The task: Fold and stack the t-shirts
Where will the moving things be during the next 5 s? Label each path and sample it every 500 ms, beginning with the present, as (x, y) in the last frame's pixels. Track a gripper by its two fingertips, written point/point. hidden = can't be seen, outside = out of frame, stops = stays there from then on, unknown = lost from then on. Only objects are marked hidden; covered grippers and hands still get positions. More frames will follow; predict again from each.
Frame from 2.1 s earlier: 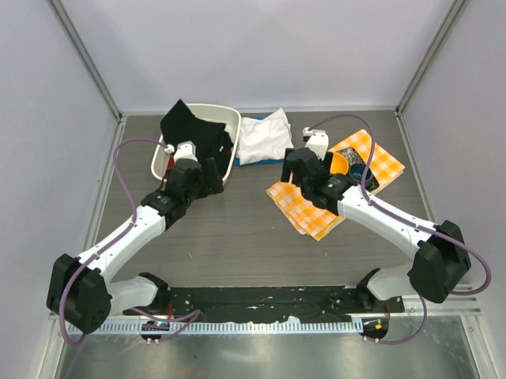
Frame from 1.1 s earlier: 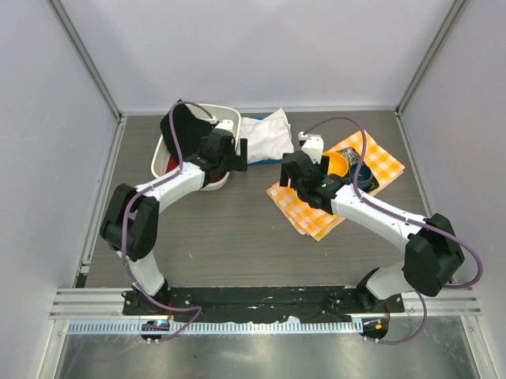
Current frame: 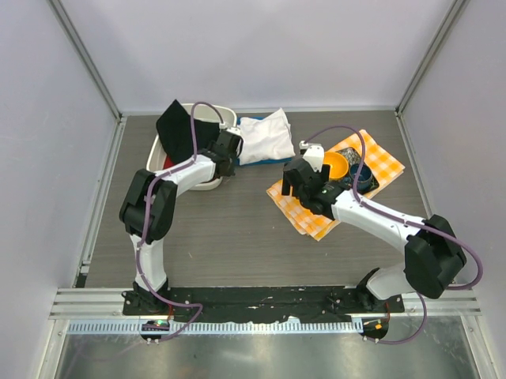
white plastic basket: (192, 146) (155, 140) (140, 138) stops
black t-shirt: (191, 136) (152, 134) (139, 135) stops
folded red t-shirt: (195, 156) (159, 148) (145, 146) stops
orange checkered cloth: (335, 185) (335, 185) (335, 185) (335, 185) (335, 185) (339, 179) (348, 166) (357, 155) (362, 143) (362, 137) (362, 136)
dark patterned tray: (346, 176) (346, 176) (346, 176) (346, 176) (346, 176) (349, 171) (356, 161) (363, 150) (368, 139) (369, 134) (369, 133)
orange bowl: (333, 166) (333, 166) (333, 166) (333, 166) (333, 166) (337, 160) (345, 149) (355, 137) (363, 124) (364, 118) (364, 117)
dark blue cup: (361, 174) (361, 174) (361, 174) (361, 174) (361, 174) (363, 171) (370, 162) (378, 153) (381, 142) (382, 137) (381, 136)
robot's left gripper: (223, 169)/(225, 170) (187, 155)/(189, 155) (164, 153)/(187, 155) (152, 144)/(178, 140) (197, 171)/(224, 166) (218, 183)/(245, 182) (216, 185)/(244, 184) (217, 186)/(244, 184) (219, 185)/(246, 183) (219, 188)/(246, 186) (201, 166)/(228, 161)
robot's right gripper: (289, 184)/(314, 186) (286, 184)/(310, 185) (284, 185)/(308, 186) (296, 174)/(322, 177) (310, 209)/(335, 213) (310, 201)/(332, 209) (316, 183)/(336, 193) (322, 168)/(340, 178) (324, 151)/(341, 161) (323, 143)/(341, 152) (318, 135)/(338, 145)

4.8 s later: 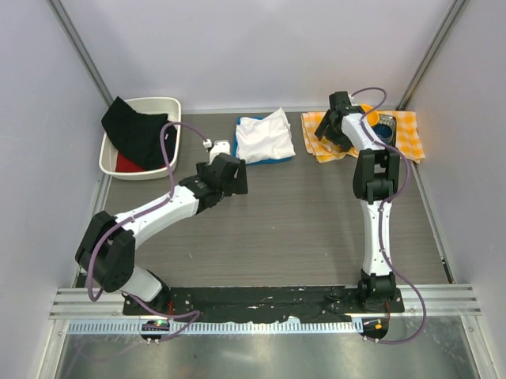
black t-shirt: (139, 135) (139, 135) (139, 135) (140, 134) (143, 131) (180, 149) (250, 199) (270, 215) stops
robot's left gripper: (214, 185)/(241, 183) (168, 140)/(195, 129) (131, 155)/(152, 142) (140, 147)/(146, 143) (141, 138)/(141, 138) (174, 108)/(175, 108) (251, 223)/(275, 224) (238, 211)/(263, 212) (216, 234)/(241, 232) (207, 236)/(231, 233) (205, 239)/(229, 235)
robot's right gripper: (321, 140)/(340, 151) (293, 123)/(318, 131) (275, 168)/(301, 170) (269, 182)/(295, 181) (263, 190)/(289, 187) (275, 184)/(302, 183) (293, 185)/(322, 185) (287, 210)/(314, 207) (261, 235)/(284, 227) (259, 265)/(277, 257) (256, 271)/(269, 265)

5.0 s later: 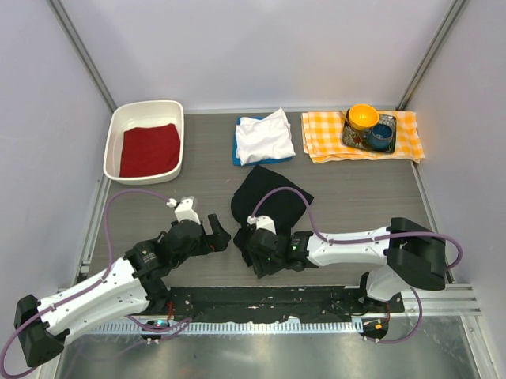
black t-shirt: (270, 215) (270, 215) (267, 207) (240, 204) (259, 242) (271, 244) (305, 203) (327, 194) (280, 173) (288, 215) (287, 235)
robot's left gripper: (205, 239)/(229, 235) (204, 239)/(229, 235) (199, 232)/(225, 228) (191, 223)/(215, 217) (192, 226)/(218, 222) (193, 227)/(220, 223) (185, 222)/(212, 217) (190, 223)/(217, 219) (193, 221)/(220, 217) (187, 221)/(215, 217) (191, 220)/(219, 218)
robot's right gripper: (256, 271)/(268, 265) (259, 267)/(260, 267) (231, 213)/(231, 213) (305, 151)/(305, 151) (341, 197)/(341, 197) (317, 199)/(317, 199) (340, 99)/(341, 99) (340, 147)/(340, 147) (246, 135)/(246, 135) (366, 142)/(366, 142) (367, 170)/(368, 170)

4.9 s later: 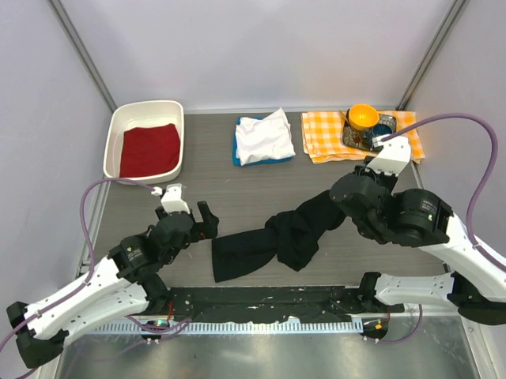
black t-shirt: (286, 235) (289, 242) (291, 240) (279, 220) (248, 210) (240, 210) (240, 211) (240, 211) (240, 211) (241, 210) (252, 198)
robot's left gripper: (190, 221)/(217, 218) (226, 233)/(252, 233) (251, 231)/(251, 231) (244, 198)/(244, 198) (215, 213)/(224, 212) (205, 197)/(230, 189) (178, 191)/(203, 178) (167, 217)/(186, 203) (172, 227)/(185, 217) (179, 219)/(179, 219) (190, 146)/(190, 146)
robot's right gripper: (364, 170)/(364, 170) (354, 205)/(355, 205) (344, 202)/(344, 202) (341, 201)/(341, 201) (345, 198)/(345, 198) (343, 198)/(344, 199) (336, 196)/(336, 196) (329, 196)/(329, 196) (327, 198)/(328, 198) (328, 199)/(328, 199) (338, 192)/(338, 192)

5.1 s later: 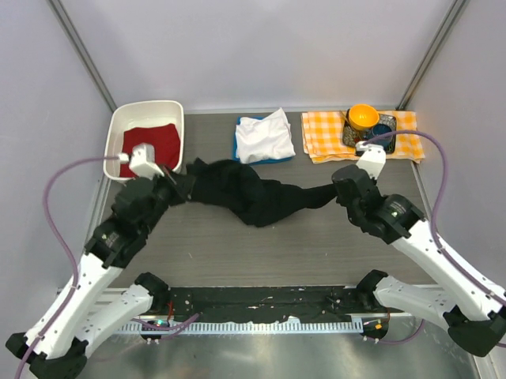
black t-shirt: (256, 193) (269, 229) (268, 229) (268, 229) (268, 229) (268, 229) (268, 229) (273, 214) (281, 193) (283, 179) (278, 190)
robot's left gripper: (196, 176)/(196, 176) (186, 225)/(210, 219) (206, 208)/(234, 205) (211, 195)/(228, 190) (220, 204)/(237, 199) (222, 204)/(236, 202) (227, 204)/(236, 204) (228, 205)/(228, 205) (189, 117)/(190, 116) (133, 141)/(134, 141) (164, 127)/(165, 127)
robot's right gripper: (348, 186)/(349, 186) (369, 189)/(369, 189) (354, 187)/(354, 188) (345, 186)/(345, 186) (343, 187)/(343, 187) (342, 188)/(342, 188) (345, 191)/(345, 191) (343, 193)/(343, 193) (358, 119)/(358, 119) (420, 125)/(420, 125) (381, 109)/(382, 109)

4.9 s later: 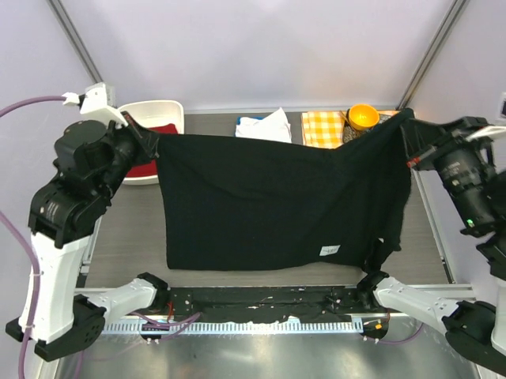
black t-shirt: (282, 201) (266, 161) (281, 208) (273, 236) (262, 240) (258, 226) (256, 204) stops
robot's left gripper: (158, 132)/(159, 132) (127, 103)/(128, 103) (63, 127)/(63, 127) (152, 115)/(153, 115) (196, 159)/(197, 158) (195, 148)/(195, 148) (177, 129)/(177, 129) (163, 137)/(183, 120) (176, 193)/(199, 178) (184, 203)/(206, 190) (189, 196)/(212, 183)
robot's right gripper: (398, 115)/(398, 115) (387, 86)/(387, 86) outside (391, 94)/(391, 94) (334, 129)/(335, 129) (334, 124)/(334, 124) (322, 97)/(322, 97) (317, 107)/(342, 113) (320, 175)/(347, 181) (332, 180)/(357, 190) (327, 162)/(350, 171)

